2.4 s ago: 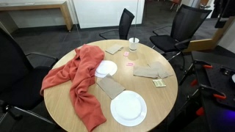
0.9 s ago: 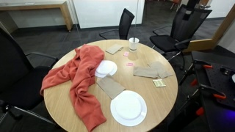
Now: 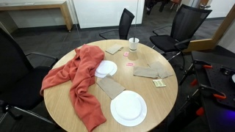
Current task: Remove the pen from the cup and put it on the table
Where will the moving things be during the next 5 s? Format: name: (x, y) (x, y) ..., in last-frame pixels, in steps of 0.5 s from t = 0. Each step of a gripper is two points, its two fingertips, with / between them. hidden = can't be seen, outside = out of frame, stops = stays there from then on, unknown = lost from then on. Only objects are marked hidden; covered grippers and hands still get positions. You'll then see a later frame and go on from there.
gripper: (159, 11)/(148, 14) (158, 11)/(146, 14) (157, 14)/(145, 16) (150, 18)/(139, 19) (145, 24)/(134, 25) (144, 29)/(134, 30) (144, 30)/(134, 30) (142, 30)/(132, 31) (140, 34)/(131, 34) (139, 36)/(130, 36) (136, 37)/(131, 37)

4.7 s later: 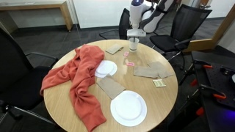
black pen: (134, 43) (133, 43) (133, 39) (133, 32) (134, 26) (135, 27) (135, 36) (135, 45) (135, 55) (135, 61) (135, 68)
gripper: (138, 37)/(130, 37) (135, 37)/(132, 37) (134, 34)/(132, 34) (134, 26)/(133, 26) (135, 18)/(134, 18) (135, 19)/(133, 19) (135, 28)/(133, 28) (133, 37)/(132, 37) (130, 46)/(129, 46) (131, 55)/(130, 56) (129, 61)/(128, 62)

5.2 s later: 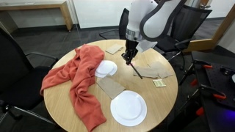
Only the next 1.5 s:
black pen: (136, 70) (135, 74) (133, 80) (133, 80)
gripper: (129, 63)/(128, 64) (128, 68)/(127, 68) (128, 70)/(126, 72) (129, 66)/(122, 71)

